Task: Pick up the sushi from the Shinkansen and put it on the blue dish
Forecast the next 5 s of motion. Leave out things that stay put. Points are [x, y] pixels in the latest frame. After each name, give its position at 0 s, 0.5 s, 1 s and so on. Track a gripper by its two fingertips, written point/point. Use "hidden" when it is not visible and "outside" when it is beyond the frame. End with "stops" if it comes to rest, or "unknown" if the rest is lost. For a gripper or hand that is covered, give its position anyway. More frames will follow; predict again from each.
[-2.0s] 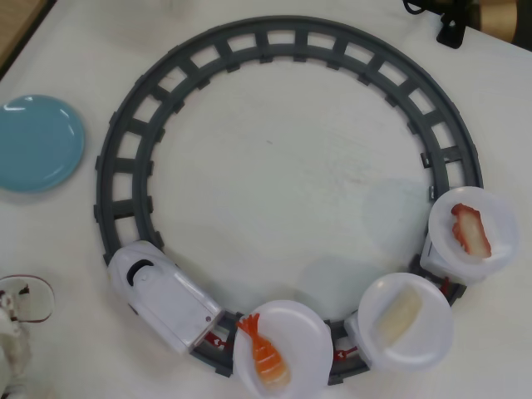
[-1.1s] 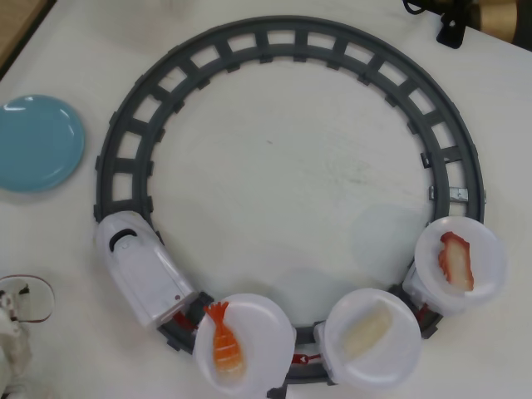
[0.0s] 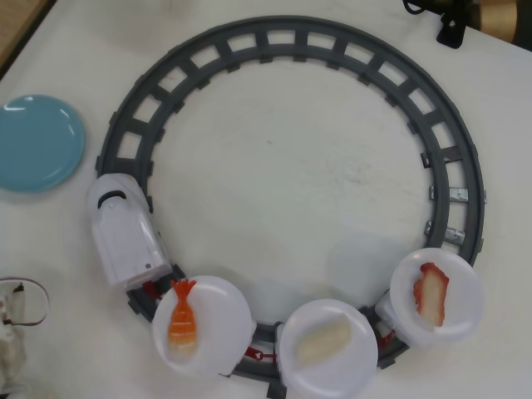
red and white octopus sushi: [431, 294] [416, 308] [401, 319] [382, 329] [361, 335] [340, 340] [319, 343] [298, 344] [276, 342] [255, 338] [234, 331]
orange shrimp sushi: [182, 321] [165, 307] [149, 293] [134, 275] [125, 255] [118, 235] [111, 214] [107, 194] [104, 174] [104, 156] [108, 137]
pale squid sushi: [324, 342] [302, 342] [282, 342] [260, 338] [239, 331] [220, 323] [202, 314] [186, 302] [170, 288] [156, 271] [144, 255]
white toy Shinkansen train: [129, 232] [123, 214] [120, 196] [118, 176] [119, 159] [122, 142] [126, 126] [133, 111] [141, 99] [151, 87] [163, 75]
white robot gripper: [15, 372]/[5, 359] [7, 372]/[0, 360] outside outside outside outside [108, 300]/[94, 264] [147, 307]/[130, 267] [160, 314]/[142, 273] [171, 331]/[151, 291] [193, 358]/[170, 317]

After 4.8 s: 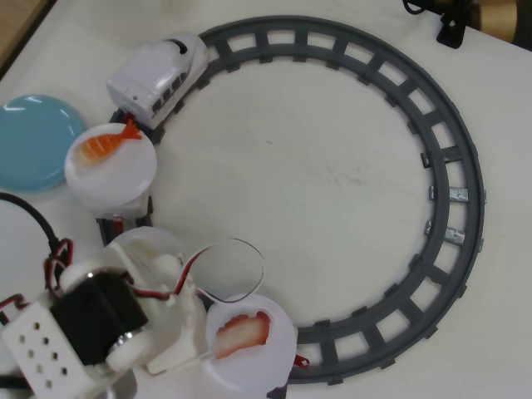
red and white octopus sushi: [242, 334] [222, 326] [206, 316] [189, 305] [164, 280] [117, 235] [51, 202] [14, 170] [3, 146] [6, 142] [9, 139]
orange shrimp sushi: [106, 145] [110, 126] [117, 109] [124, 93] [132, 77] [144, 62] [156, 49] [171, 36] [187, 27] [203, 18] [220, 10]
pale squid sushi: [148, 261] [137, 245] [132, 228] [127, 211] [122, 194] [117, 177] [119, 159] [121, 140] [127, 124] [134, 108] [142, 92]
white toy Shinkansen train: [158, 80] [171, 68] [185, 59] [198, 50] [212, 42] [228, 33] [246, 27] [264, 23] [282, 22] [299, 24] [316, 25]
white robot gripper: [190, 352]/[167, 313] [196, 366]/[175, 323] [192, 346]/[175, 310] [187, 325]/[175, 297] [165, 295]/[158, 269] [111, 251]/[110, 221] [43, 218]/[45, 187] [11, 186]/[13, 155] [2, 164]/[5, 132] [5, 159]/[7, 127] [7, 154]/[9, 122]

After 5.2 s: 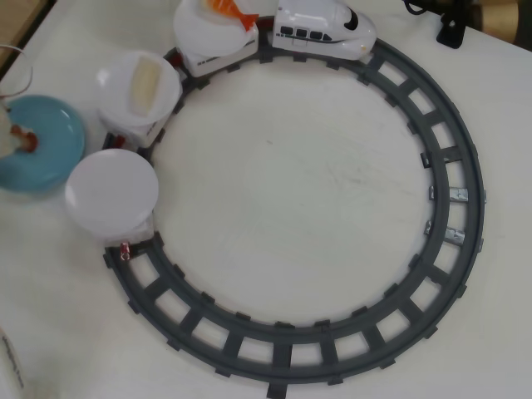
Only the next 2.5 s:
orange shrimp sushi: [226, 7] [244, 4] [262, 2] [281, 1] [300, 2] [319, 4]
pale squid sushi: [145, 86] [156, 73] [167, 60] [179, 48] [194, 39] [209, 29]
white toy Shinkansen train: [322, 26] [339, 31] [354, 35] [370, 41] [384, 49] [398, 59]
white robot gripper: [8, 152]/[10, 121] outside outside outside [14, 327]/[6, 312] [25, 355]/[15, 341]

